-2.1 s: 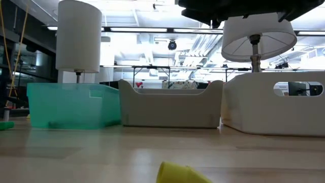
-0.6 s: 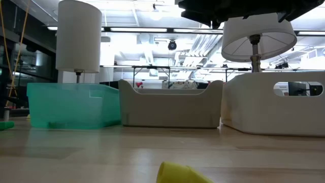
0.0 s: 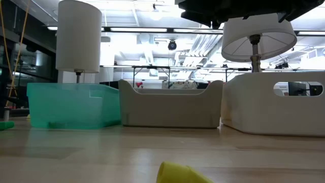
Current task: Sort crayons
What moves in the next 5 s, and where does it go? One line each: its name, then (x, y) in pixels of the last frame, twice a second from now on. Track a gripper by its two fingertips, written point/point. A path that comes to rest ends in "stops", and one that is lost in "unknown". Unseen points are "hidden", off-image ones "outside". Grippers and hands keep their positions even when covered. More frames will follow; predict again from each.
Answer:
translucent teal plastic bin: (74, 106) (74, 106) (74, 106) (74, 106) (74, 106) (74, 106) (66, 105) stops
yellow-green crayon: hidden hidden hidden (131, 3) (131, 3) (118, 51) (113, 67) (100, 65) (84, 61) hidden hidden
robot's left gripper: outside outside outside (135, 13)/(135, 13) (134, 7)/(134, 7) (121, 62)/(121, 62) (111, 77)/(110, 77) (107, 51)/(106, 52) (82, 54)/(82, 53) (63, 88)/(63, 88) (51, 77)/(51, 77)
robot's right gripper: (180, 7)/(181, 15) (180, 7)/(181, 15) (180, 7)/(181, 15) outside/(179, 1) outside/(178, 4) outside/(178, 6) outside/(178, 8) stops

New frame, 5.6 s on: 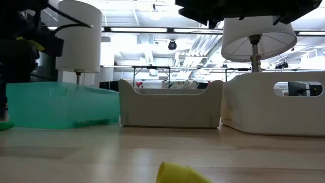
translucent teal plastic bin: (63, 105) (71, 106) stops
robot's left gripper: (30, 101)/(30, 101) (48, 98)/(48, 98) (16, 53)/(16, 53) outside outside outside outside outside outside outside outside

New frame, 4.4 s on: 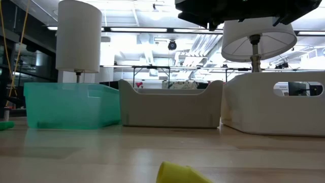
yellow-green crayon: hidden hidden (107, 8) (123, 6) (113, 32) (100, 70) hidden hidden hidden hidden hidden
robot's left gripper: outside (42, 9)/(42, 9) (124, 5)/(124, 5) outside outside (103, 62)/(103, 62) (111, 57)/(108, 60) outside (123, 0)/outside (122, 4)/outside (122, 6)/(117, 2)
robot's right gripper: (177, 8)/(179, 15) (177, 7)/(179, 15) (177, 7)/(179, 15) outside/(178, 8) (177, 3)/(178, 12) (177, 6)/(178, 15) (177, 6)/(178, 15) (178, 4)/(179, 13) (179, 16)/(182, 22) (211, 33)/(221, 37) (211, 34)/(218, 42)

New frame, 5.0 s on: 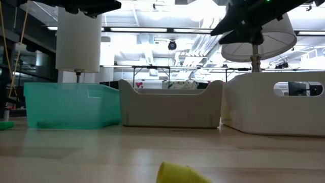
robot's left gripper: (122, 6)/(117, 2) (120, 12)/(115, 9) stops
robot's right gripper: (211, 34)/(218, 42) outside outside outside outside outside outside outside outside outside outside

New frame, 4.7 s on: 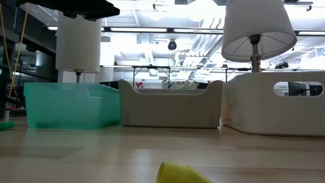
yellow-green crayon: hidden hidden hidden hidden hidden hidden (136, 32) (109, 42) (80, 61) (82, 66) hidden
robot's left gripper: (120, 13)/(115, 9) (120, 12)/(115, 9) (120, 12)/(115, 9) (120, 12)/(115, 9) (120, 12)/(115, 9) (120, 12)/(115, 9) (121, 10)/(116, 6) outside outside outside outside
robot's right gripper: outside outside outside outside outside outside (161, 21)/(161, 22) (108, 43)/(108, 43) (81, 60)/(82, 60) (82, 62)/(83, 62) (83, 63)/(91, 66)

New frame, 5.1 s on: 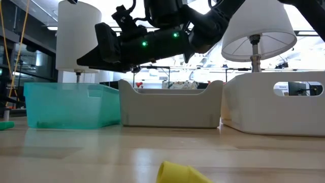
robot's left gripper: outside outside outside outside (115, 14)/(113, 10) (116, 16)/(114, 13) (108, 35)/(110, 35) (84, 84)/(90, 86) (75, 105)/(81, 108) (70, 113)/(75, 116) (65, 119)/(69, 120)
robot's right gripper: (81, 62)/(91, 65) (97, 48)/(104, 50) (199, 47)/(206, 46) (232, 51)/(240, 57) (234, 70)/(243, 75) (234, 84)/(243, 88) (205, 42)/(209, 50) (182, 44)/(186, 52) (168, 50)/(173, 57) stops

